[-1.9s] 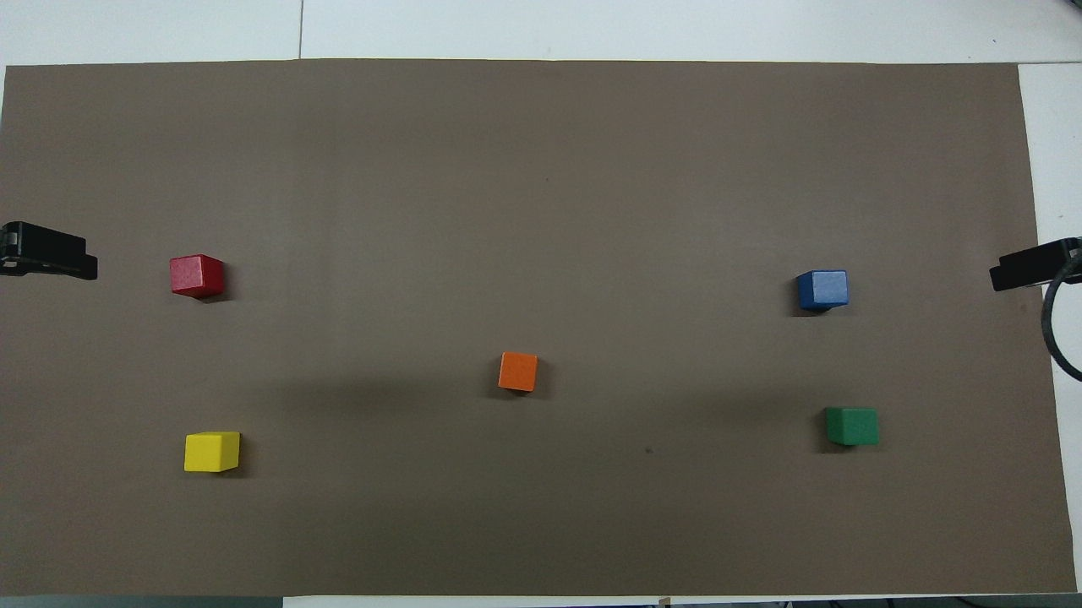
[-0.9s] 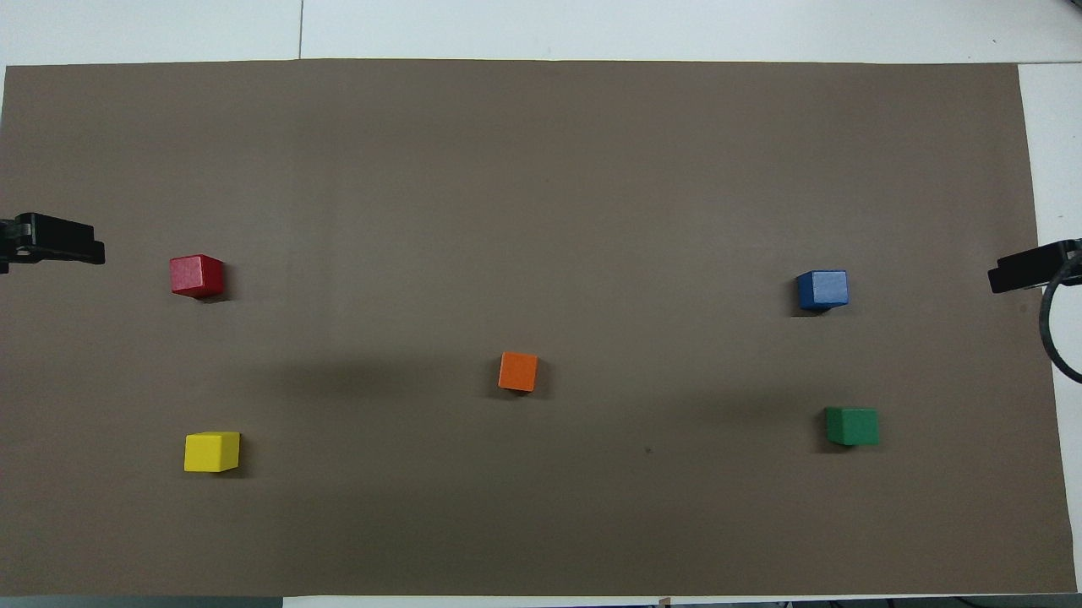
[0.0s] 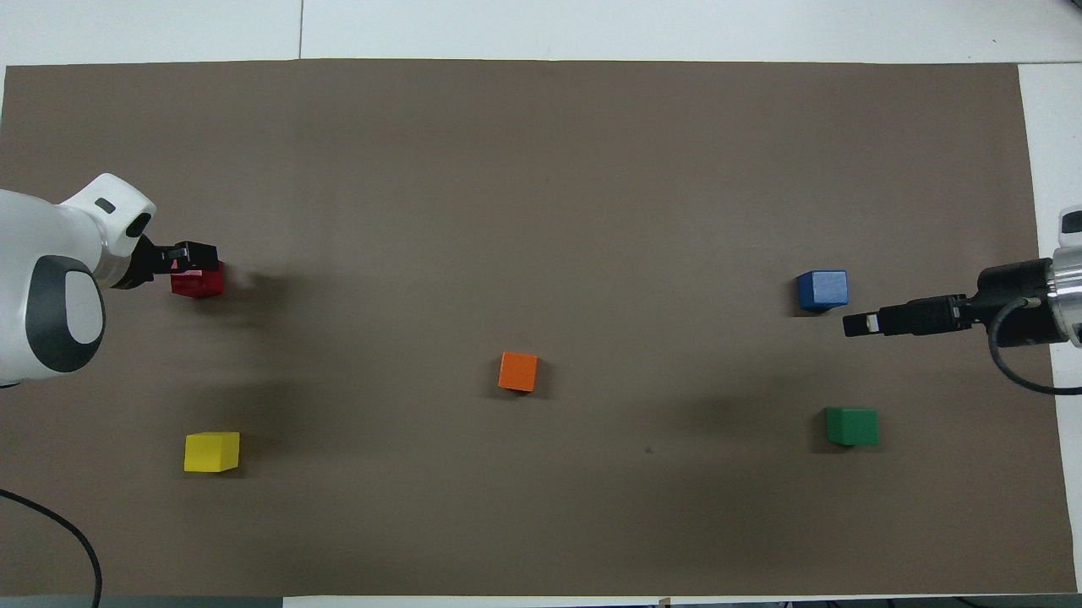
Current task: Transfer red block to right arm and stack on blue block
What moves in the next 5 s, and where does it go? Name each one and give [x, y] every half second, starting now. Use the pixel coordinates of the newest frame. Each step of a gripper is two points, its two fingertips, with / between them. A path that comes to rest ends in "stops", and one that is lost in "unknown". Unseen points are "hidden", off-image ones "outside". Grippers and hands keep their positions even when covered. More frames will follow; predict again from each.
red block: [196, 275] [204, 275] [248, 255] [299, 267] [396, 310] [460, 331] [492, 348] [494, 360] [492, 361] [490, 359] [487, 351]
robot's left gripper: [211, 261]/[151, 271] [216, 268]/[181, 275] [244, 240]/[214, 259] [326, 241]/[305, 282] [428, 289]/[412, 340] [478, 300]/[477, 355] [504, 329]/[505, 382] [494, 334]/[499, 385] [492, 335]/[496, 387] [479, 309]/[488, 392] [357, 249]/[363, 341]
robot's right gripper: [886, 323]/[847, 328] [796, 303]/[793, 301] [698, 302]/[717, 295] [638, 312]/[693, 303] [565, 345]/[637, 331] [535, 364]/[607, 347] [498, 357]/[562, 343] [472, 361]/[535, 349] [468, 359]/[504, 354] [464, 354]/[499, 349] [462, 350]/[499, 345]

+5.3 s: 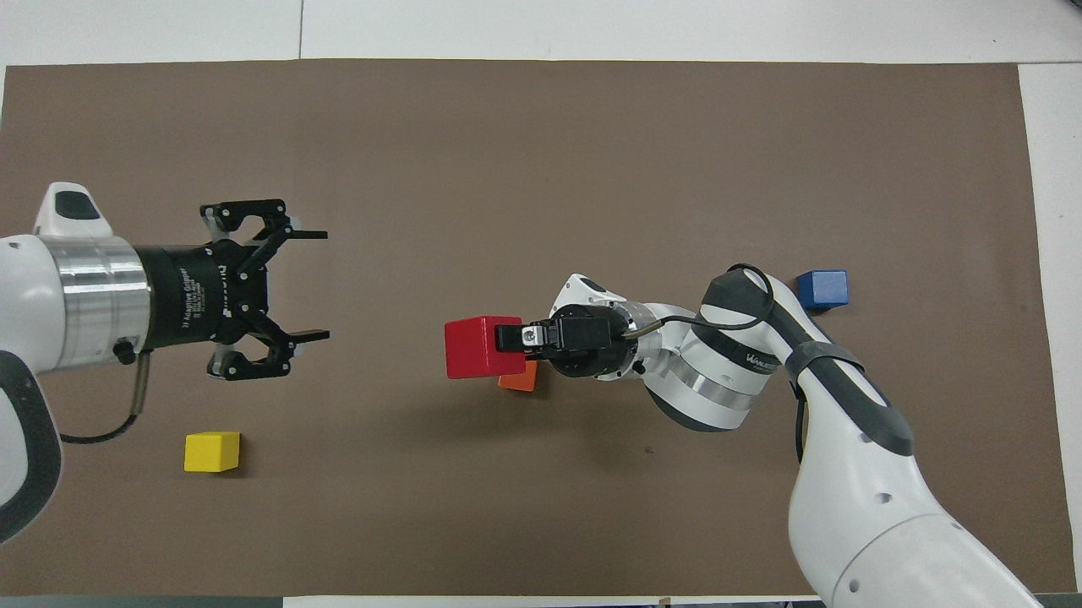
red block: [485, 346] [513, 289] [546, 308] [584, 323] [651, 316] [799, 301] [835, 301] [835, 291] [835, 286] [852, 282] [847, 282]
robot's left gripper: [271, 231]/[268, 319] [184, 220]/[138, 285] [109, 238]/[19, 261] [110, 271]/[14, 280] [68, 279]/outside [90, 279]/outside [105, 277]/[11, 281] [92, 273]/outside [110, 277]/[17, 272] stops
robot's right gripper: [460, 339]/[498, 331] [483, 295]/[513, 273] [526, 313]/[532, 295] [579, 325]/[560, 317] [686, 305]/[652, 307] [826, 291]/[784, 294] [865, 298]/[823, 298] [854, 286]/[814, 286] [852, 281]/[813, 280] [874, 275]/[835, 274] [863, 278]/[825, 276]

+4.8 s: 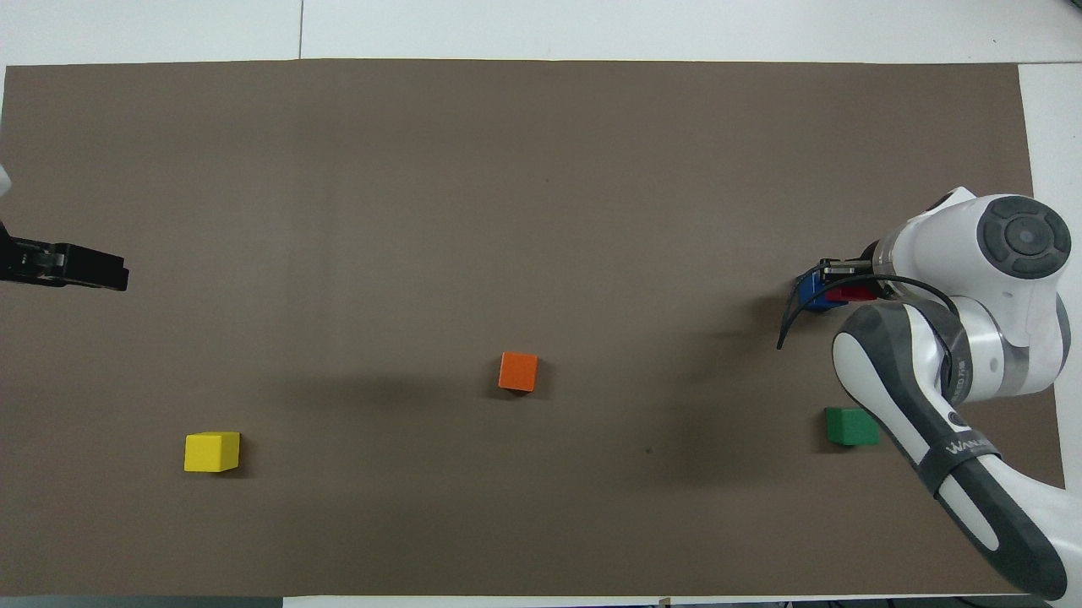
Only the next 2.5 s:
robot's right gripper: [870, 276]/[831, 275] [860, 278]/[823, 276] [874, 278]/[811, 276] [906, 243]/[835, 248] [1006, 261]/[916, 271] [1062, 281]/[964, 291]

